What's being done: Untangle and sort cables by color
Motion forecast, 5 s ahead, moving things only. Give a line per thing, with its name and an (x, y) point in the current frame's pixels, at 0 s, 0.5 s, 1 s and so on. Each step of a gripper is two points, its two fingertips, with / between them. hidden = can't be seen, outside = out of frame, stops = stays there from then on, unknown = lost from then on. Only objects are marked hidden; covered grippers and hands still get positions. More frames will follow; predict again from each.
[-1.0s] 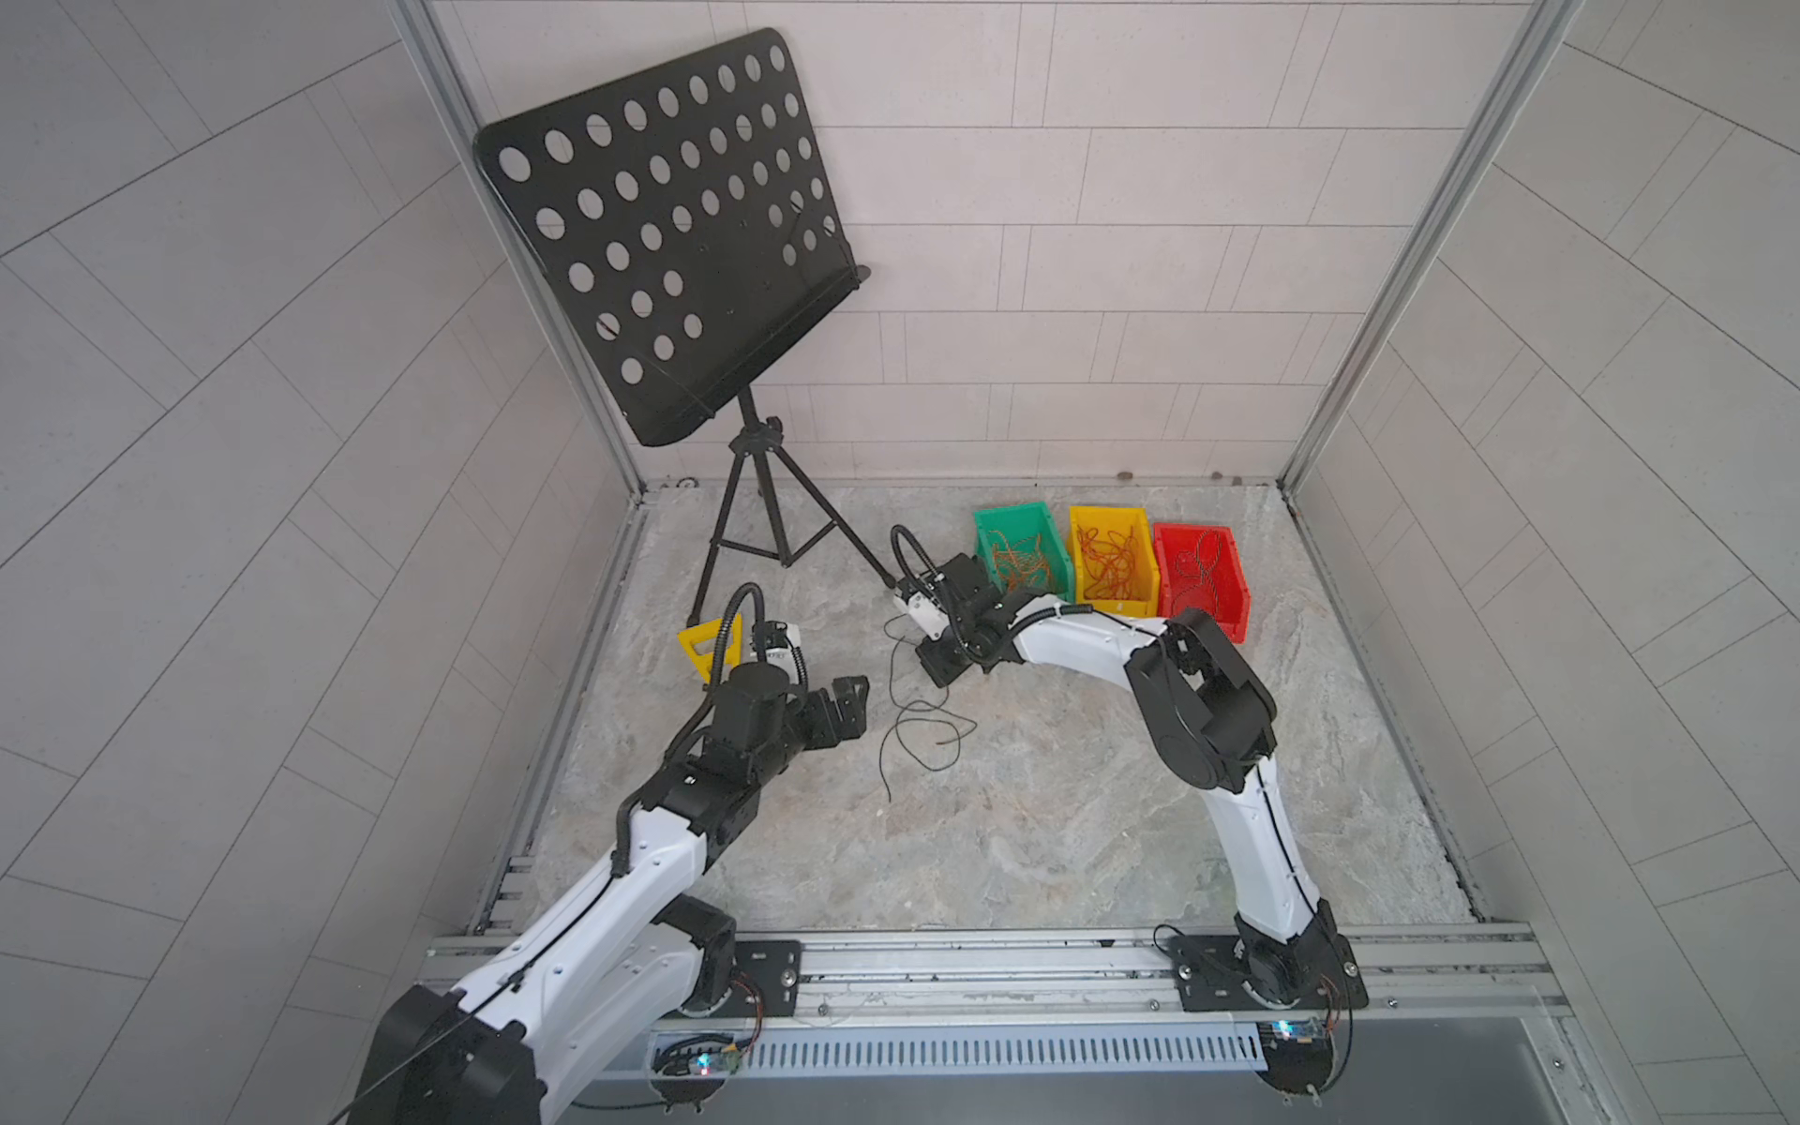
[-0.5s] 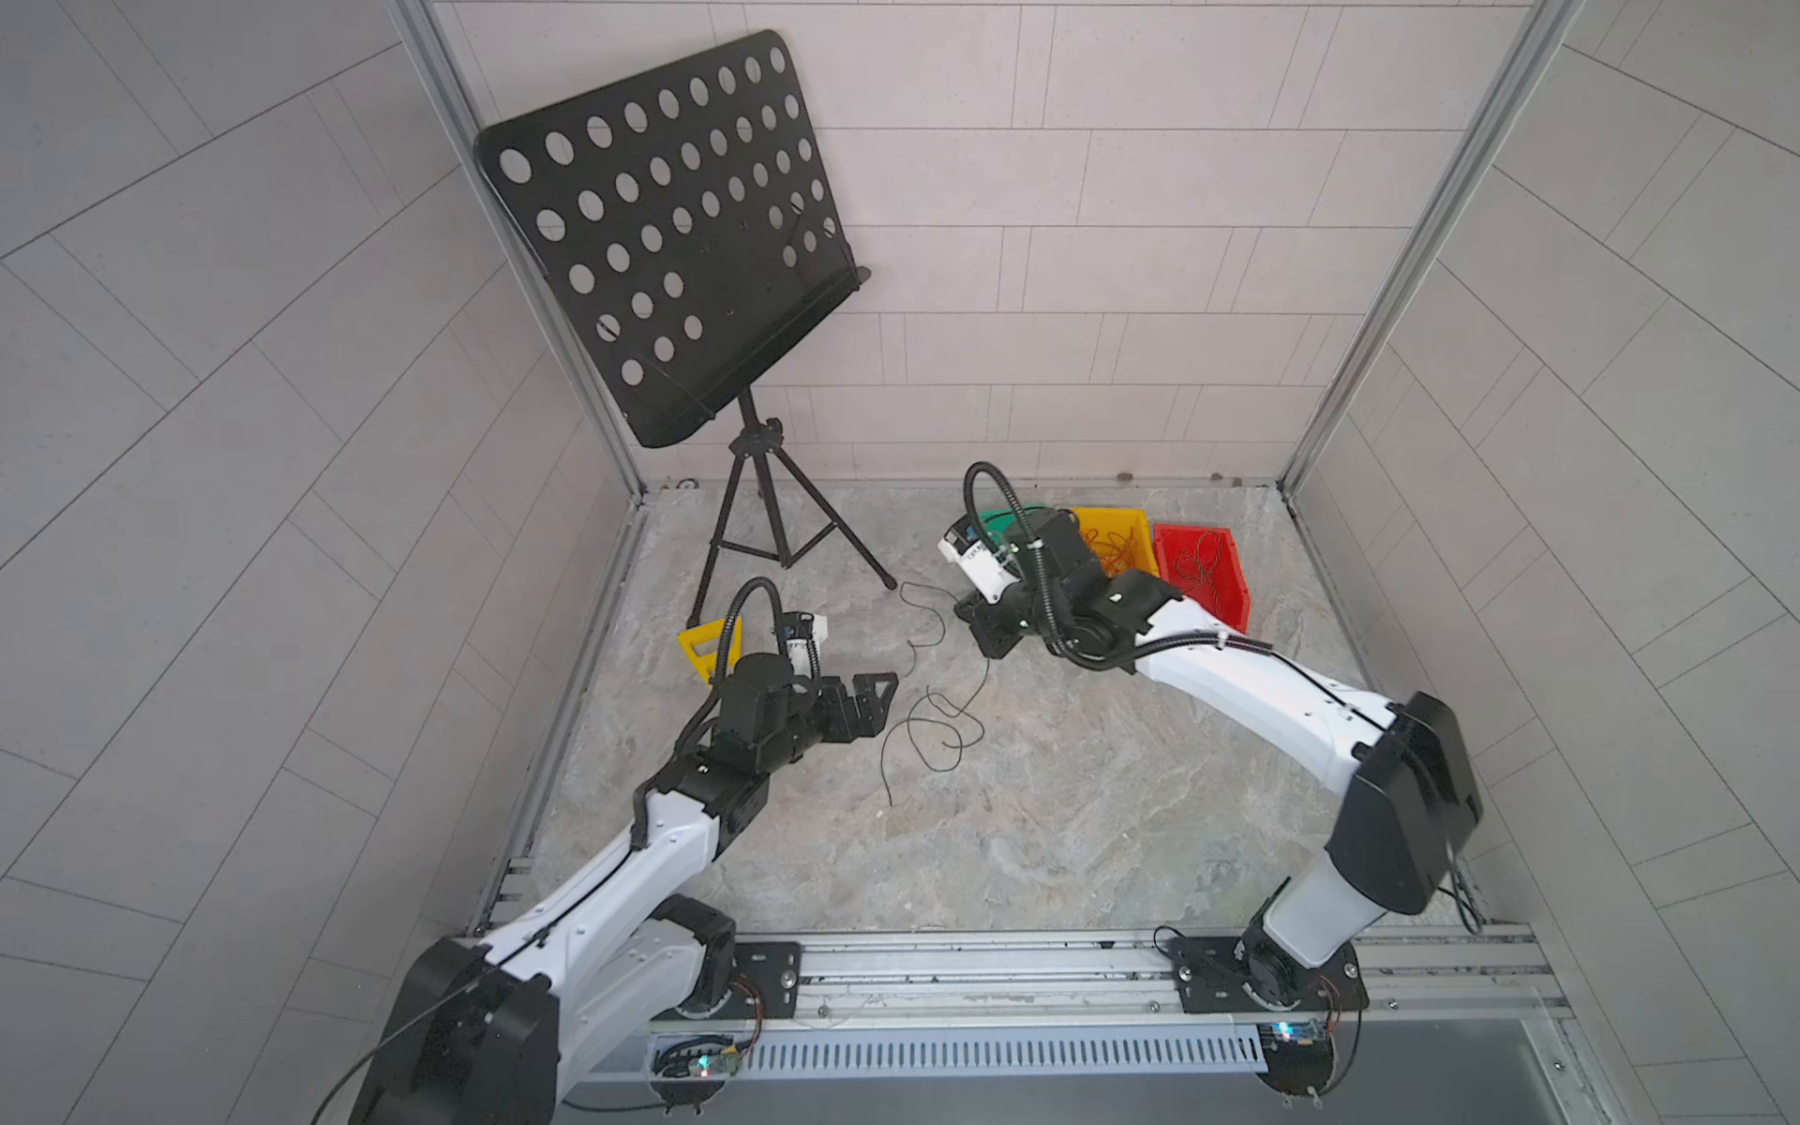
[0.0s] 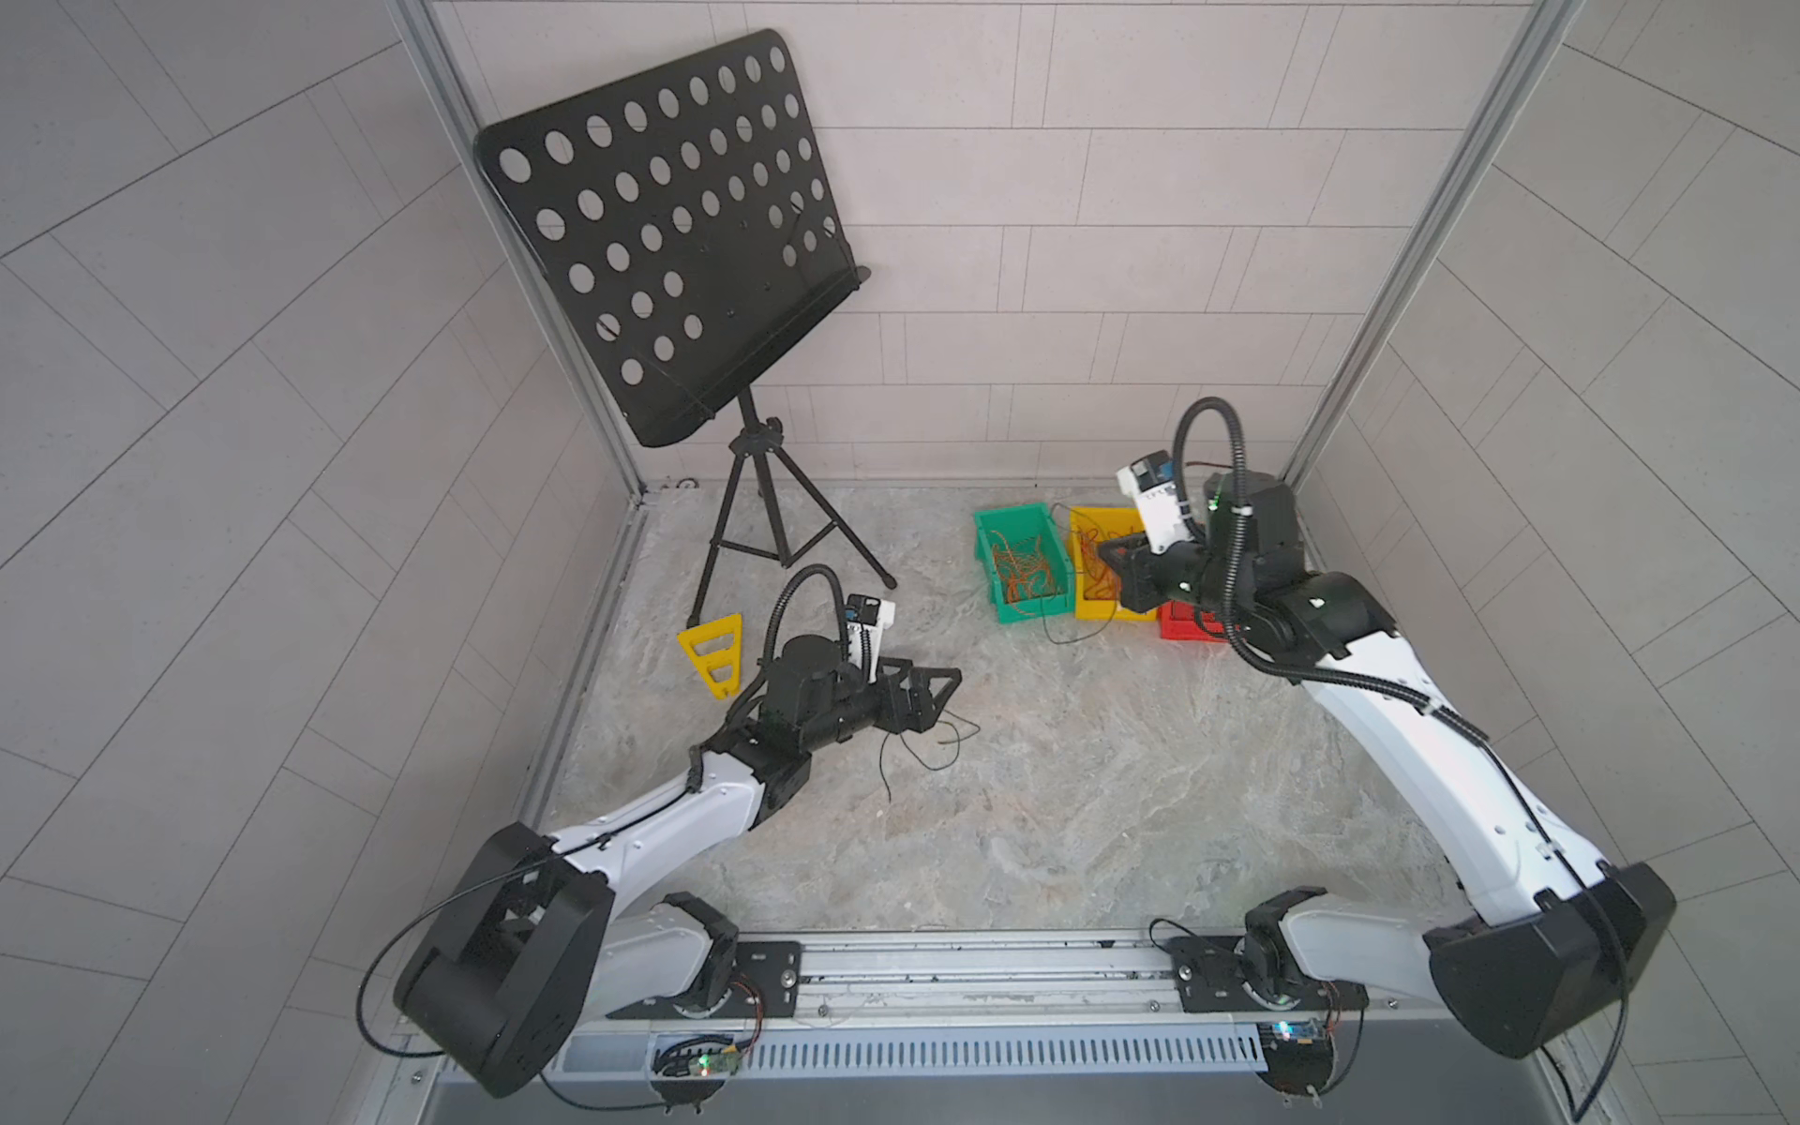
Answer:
thin black cable: (1083, 602) (1195, 551) (1220, 550) (1206, 566) (1203, 577) (1201, 583) (1201, 585) (1201, 585) (1201, 585) hidden hidden
left gripper: (962, 672)/(948, 692) (962, 672)/(948, 692) (944, 673)/(933, 695) (934, 681)/(922, 700) (932, 681)/(921, 702) (931, 681)/(920, 703) (928, 681)/(917, 704) (914, 682)/(906, 707) (906, 686)/(900, 715) (916, 701)/(910, 734) (922, 722)/(917, 741)
right gripper: (1111, 574)/(1117, 582) (1216, 548)/(1220, 557) (1240, 531)/(1242, 539) (1228, 524)/(1231, 533) (1208, 542)/(1213, 550) (1188, 555)/(1196, 567) (1195, 563)/(1199, 581) (1205, 551)/(1205, 573) (1191, 553)/(1196, 583) (1137, 579)/(1163, 626) (1145, 581)/(1174, 634)

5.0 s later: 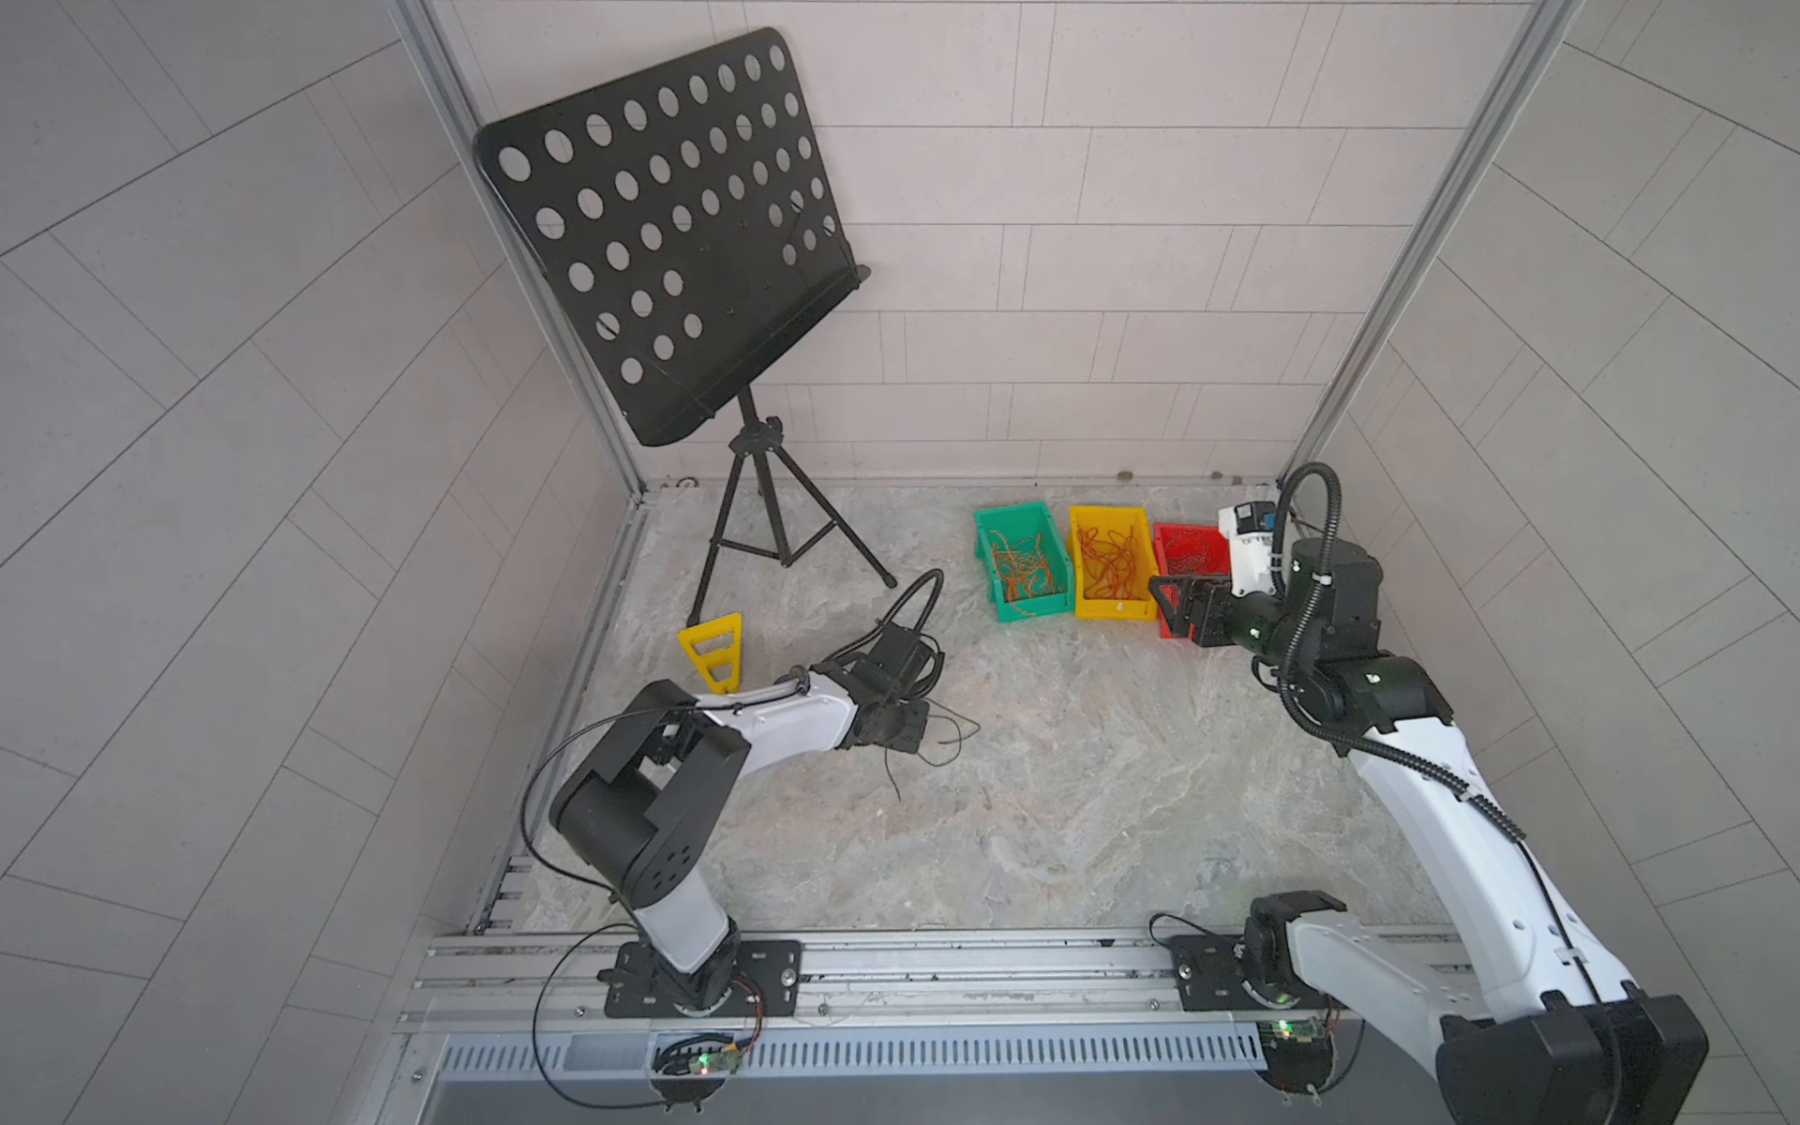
thin black looped cable: (931, 737) (948, 709) (956, 678) (998, 655) (1121, 586) (1217, 539) (1202, 569) (1194, 583) stops
left gripper: (922, 723)/(917, 742) (922, 703)/(917, 714) (928, 658)/(925, 669) (930, 656)/(923, 672) (927, 659)/(915, 680) (924, 664)/(907, 690) (918, 674)/(903, 699) (917, 672)/(903, 697) (911, 664)/(897, 692) (765, 624)/(796, 619) (655, 672)/(742, 647)
right gripper: (1147, 579)/(1176, 633) (1108, 605)/(1153, 655) (996, 678)/(1046, 706) (1011, 660)/(1054, 683) (1134, 598)/(1155, 615) (1229, 546)/(1232, 557) (1211, 547)/(1214, 558) (1201, 556)/(1203, 571) (1218, 534)/(1218, 560) (1237, 593)/(1232, 644) (1195, 652)/(1190, 695)

